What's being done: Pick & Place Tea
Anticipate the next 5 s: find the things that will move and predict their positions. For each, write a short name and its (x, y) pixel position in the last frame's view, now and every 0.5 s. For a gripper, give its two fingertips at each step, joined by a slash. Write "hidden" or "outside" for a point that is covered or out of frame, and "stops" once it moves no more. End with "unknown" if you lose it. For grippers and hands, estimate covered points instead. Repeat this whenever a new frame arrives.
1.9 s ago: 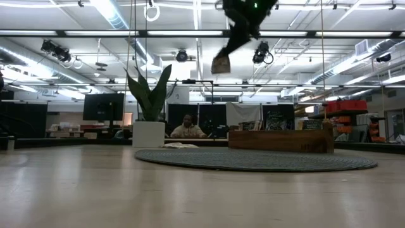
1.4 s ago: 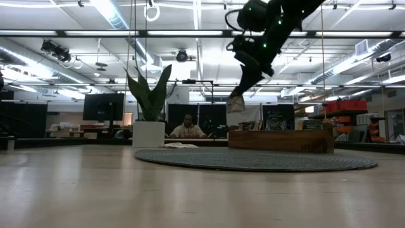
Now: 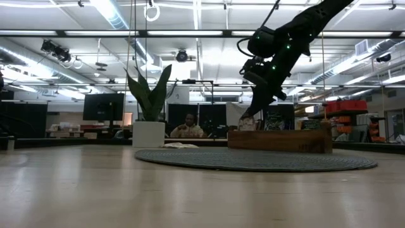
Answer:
small beige tea packet: (247, 124) (252, 131) stops
orange tea packet: (182, 146) (182, 146) (182, 146) (182, 146) (182, 146) (182, 146) (182, 146) (182, 146) (179, 146) (181, 134) (182, 123)
robot's left gripper: outside outside outside (188, 27)/(194, 20) (184, 96)/(174, 100) (192, 126)/(180, 130) (183, 139)/(170, 141) (181, 149)/(167, 150) (177, 149)/(173, 150) (174, 148)/(174, 148) (178, 118)/(178, 118)
robot's right gripper: (249, 114)/(249, 114) (257, 127)/(257, 127) (250, 118)/(255, 119) (254, 44)/(256, 54) (276, 22)/(276, 34) (283, 26)/(279, 40) (286, 25)/(280, 39) (285, 25)/(280, 40) (285, 25)/(279, 40) (283, 25)/(278, 39) (281, 28)/(277, 40)

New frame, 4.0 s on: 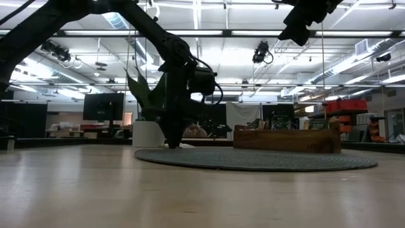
orange tea packet: (179, 146) (181, 134) (182, 123) (201, 79) (215, 50) (220, 43) (222, 40) (227, 35) hidden hidden hidden
robot's left gripper: (177, 149)/(173, 150) (174, 148)/(174, 148) (178, 118)/(178, 118) (200, 68)/(200, 68) (212, 34)/(212, 34) (214, 30)/(214, 30) (217, 26)/(217, 26) (222, 26)/(222, 24) outside outside outside
robot's right gripper: (285, 25)/(279, 40) (283, 25)/(278, 39) (281, 28)/(277, 40) (268, 33)/(264, 43) (234, 27)/(232, 35) (230, 20)/(228, 31) (229, 30)/(228, 35) (232, 34)/(232, 34) (243, 7)/(243, 7) outside outside

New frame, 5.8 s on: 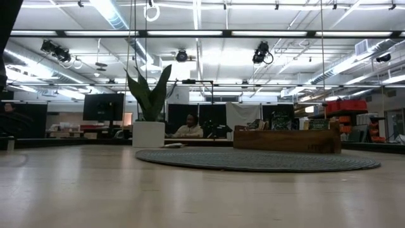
orange tea packet: hidden hidden hidden hidden (280, 5) (298, 65) (313, 110) (316, 124) (318, 133) stops
robot's left gripper: outside outside outside outside outside outside outside outside outside outside (185, 18)/(179, 16)
robot's right gripper: outside outside outside outside outside (288, 59)/(288, 59) (303, 105)/(303, 105) (308, 120)/(308, 120) (307, 120)/(310, 121) (286, 87)/(290, 90) (277, 69)/(281, 73)

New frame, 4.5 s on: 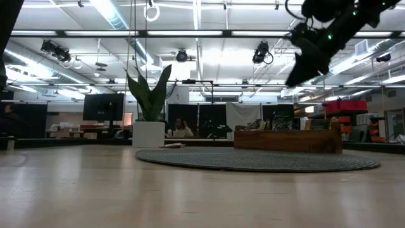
robot's left gripper: outside (185, 18)/(179, 16) (193, 78)/(189, 78) (197, 89)/(196, 89) (201, 91)/(200, 91) (180, 124)/(179, 124) (183, 137)/(183, 137) (182, 130)/(182, 130) (180, 129)/(177, 130) (184, 130)/(174, 132) (182, 131)/(170, 133)
robot's right gripper: (286, 87)/(290, 90) (277, 69)/(281, 73) (275, 67)/(279, 73) (276, 66)/(278, 72) (276, 64)/(276, 69) (270, 58)/(272, 65) (265, 63)/(268, 70) (264, 62)/(266, 69) (264, 61)/(265, 67) stops

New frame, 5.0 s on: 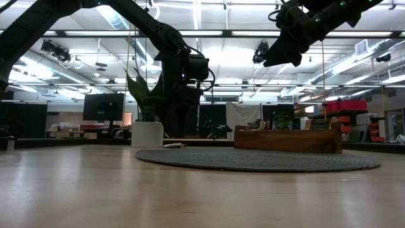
robot's left gripper: (182, 131)/(170, 133) (182, 131)/(170, 133) (172, 137)/(157, 138) (183, 140)/(169, 144) (183, 143)/(172, 148) (184, 146)/(174, 150) (179, 144)/(168, 148) (174, 145)/(166, 147) (173, 146)/(165, 148) (178, 134)/(173, 136) (178, 134)/(178, 134)

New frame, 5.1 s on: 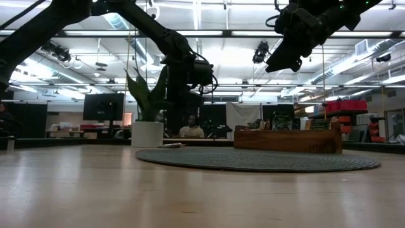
robot's left gripper: (177, 134)/(177, 134) (173, 145)/(173, 145) (174, 146)/(174, 146) (188, 137)/(188, 137) (175, 145)/(175, 145) (159, 149)/(159, 149) (170, 135)/(169, 135) (156, 135)/(149, 133) (172, 120)/(168, 122) (162, 128)/(156, 130) (160, 141)/(150, 144)

